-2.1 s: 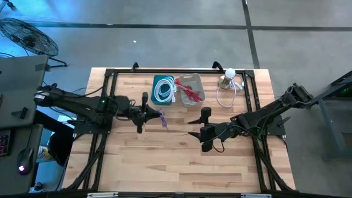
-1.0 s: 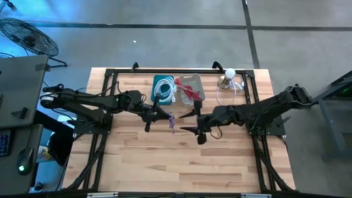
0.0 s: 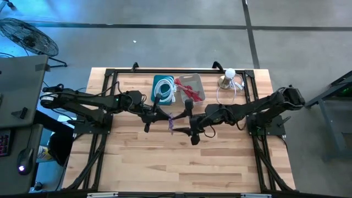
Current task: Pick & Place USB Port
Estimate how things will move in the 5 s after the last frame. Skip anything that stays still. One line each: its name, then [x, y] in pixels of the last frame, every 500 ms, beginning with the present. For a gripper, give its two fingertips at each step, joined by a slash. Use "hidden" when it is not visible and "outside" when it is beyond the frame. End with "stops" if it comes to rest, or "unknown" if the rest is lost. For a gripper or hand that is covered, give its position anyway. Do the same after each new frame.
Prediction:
purple USB cable: [171, 123] [173, 123] [174, 124] [179, 118] [187, 108] [194, 98] [195, 88] [197, 86] [196, 89] [194, 93] [197, 94]
robot's left gripper: [170, 118]/[170, 119] [172, 120]/[172, 120] [172, 119]/[172, 120] [173, 118]/[172, 122] [166, 115]/[163, 122] [161, 123]/[158, 129] stops
robot's right gripper: [173, 129]/[172, 120] [171, 129]/[170, 120] [171, 124]/[171, 124] [171, 122]/[171, 121] [180, 115]/[180, 114] [191, 96]/[191, 96] [192, 84]/[192, 84] [194, 83]/[194, 82] [192, 86]/[192, 85] [188, 88]/[189, 86] [187, 90]/[189, 83]

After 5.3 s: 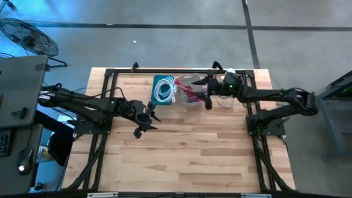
robot's left gripper: [161, 122]/[157, 128] [162, 121]/[159, 127] [164, 120]/[161, 126] [165, 118]/[163, 125] stops
robot's right gripper: [189, 92]/[190, 84] [212, 101]/[212, 92] [227, 114]/[225, 105] [224, 117]/[222, 108] [220, 118]/[218, 110] [219, 119]/[217, 111] [218, 119]/[217, 111] [217, 117]/[217, 109] [216, 116]/[217, 109] [216, 113]/[216, 113] [216, 113]/[216, 113]

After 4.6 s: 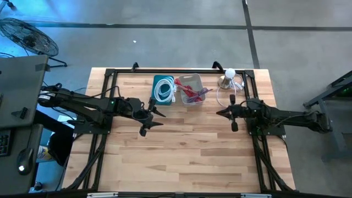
robot's left gripper: [166, 117]/[163, 124] [166, 117]/[163, 124] [166, 117]/[163, 124] [165, 117]/[163, 124] [165, 117]/[163, 124] [165, 117]/[163, 124] [165, 118]/[163, 125] [151, 132]/[150, 132] [132, 122]/[132, 122] [126, 119]/[126, 119] [134, 120]/[134, 120]

